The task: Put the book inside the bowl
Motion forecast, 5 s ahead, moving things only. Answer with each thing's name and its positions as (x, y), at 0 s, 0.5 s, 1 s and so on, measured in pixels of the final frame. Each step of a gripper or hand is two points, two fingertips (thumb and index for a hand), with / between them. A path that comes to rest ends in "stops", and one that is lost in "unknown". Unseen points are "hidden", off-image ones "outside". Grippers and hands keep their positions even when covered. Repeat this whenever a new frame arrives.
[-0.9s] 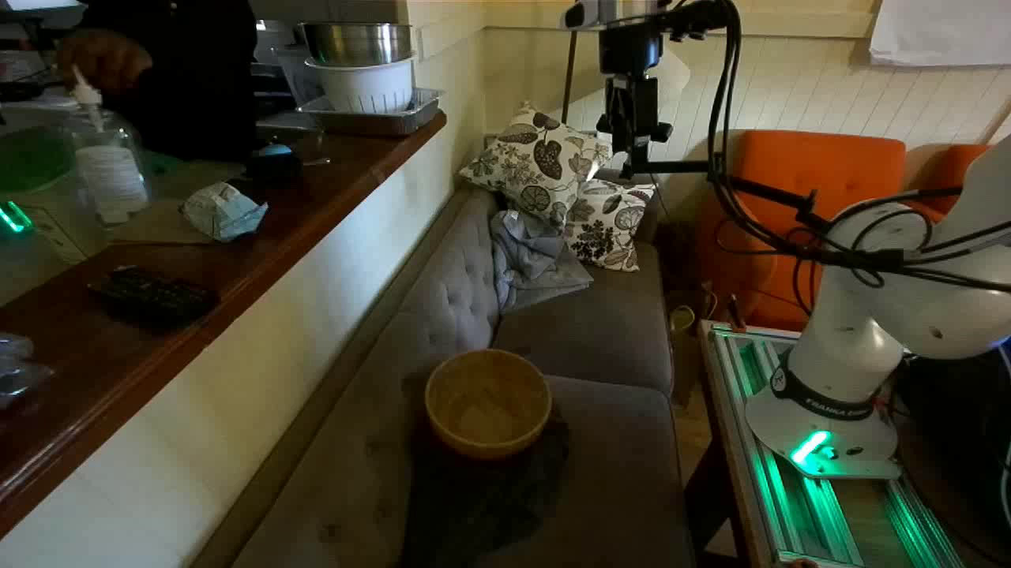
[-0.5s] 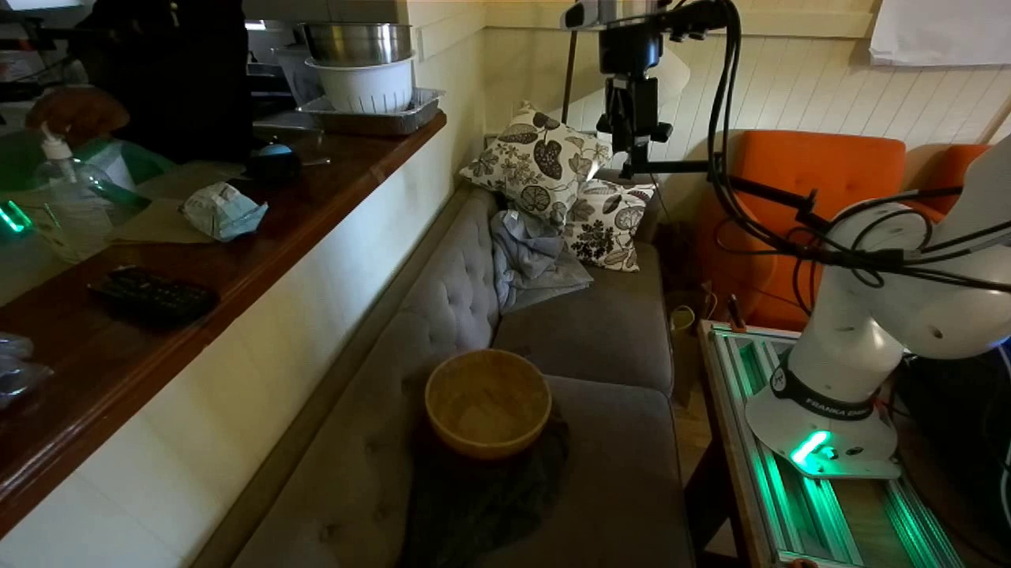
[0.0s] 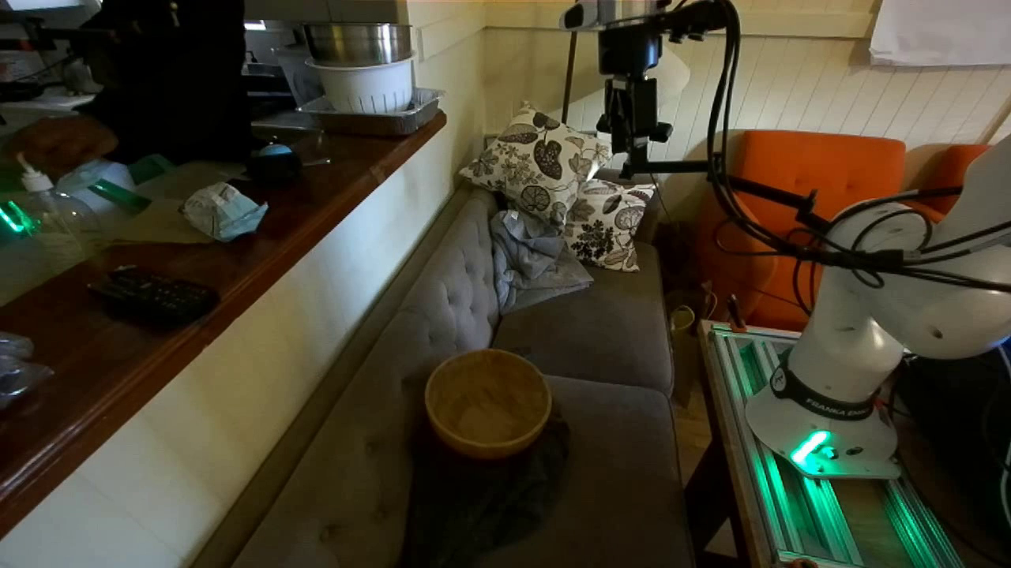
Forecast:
compost bin with green lid: (35, 196) (35, 196) (42, 195) (72, 188) (85, 186) (97, 184) (101, 179) (101, 155) (100, 143) (100, 135) (99, 134)
human hand: (43, 166)/(16, 159) (29, 183)/(5, 173) (84, 167)/(96, 184) (140, 154)/(150, 170) (149, 143)/(156, 163) (164, 137)/(169, 157) (163, 125)/(169, 144) (145, 64)/(152, 91) (139, 36)/(146, 64) (138, 19)/(144, 45) (123, 32)/(133, 62)
gripper: (619, 151)/(636, 163) (596, 236)/(610, 247) (566, 339)/(576, 372) (552, 352)/(559, 385) (503, 508)/(508, 555) outside outside outside outside outside outside

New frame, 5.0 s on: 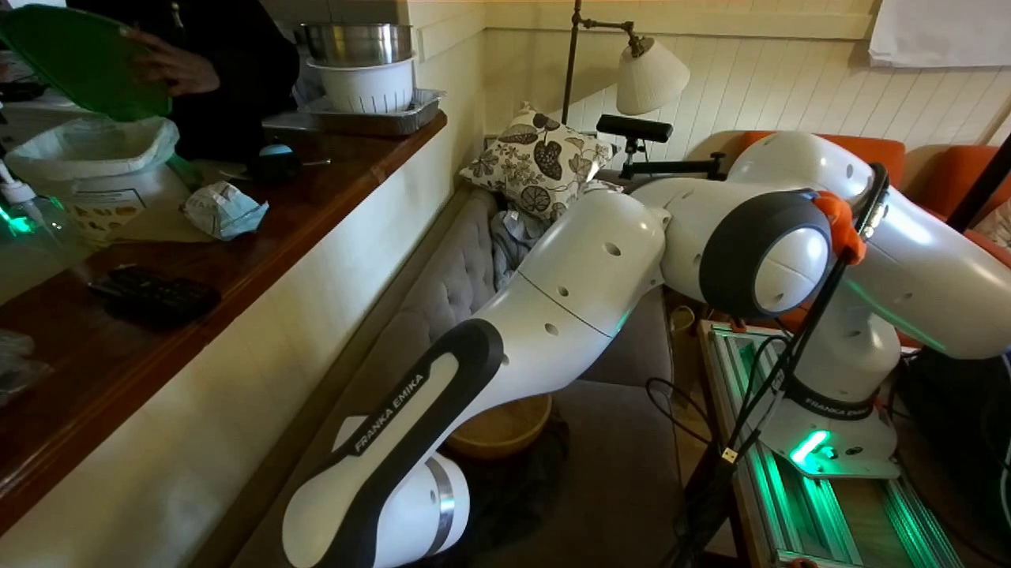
white paperback book: hidden hidden (256, 541) (326, 484) (377, 429) (436, 394) (480, 393) (490, 404) (500, 403) stops
human hand: (123, 32)/(133, 62) (194, 48)/(195, 59) (232, 30)/(232, 46) outside outside outside outside outside outside outside outside
gripper: outside outside (282, 528)/(268, 534) (344, 470)/(330, 475) (376, 420)/(364, 423) (456, 377)/(447, 379) (487, 372)/(478, 374) (502, 389)/(493, 390) (517, 349)/(494, 352) (528, 315)/(496, 328) (546, 305)/(522, 327)

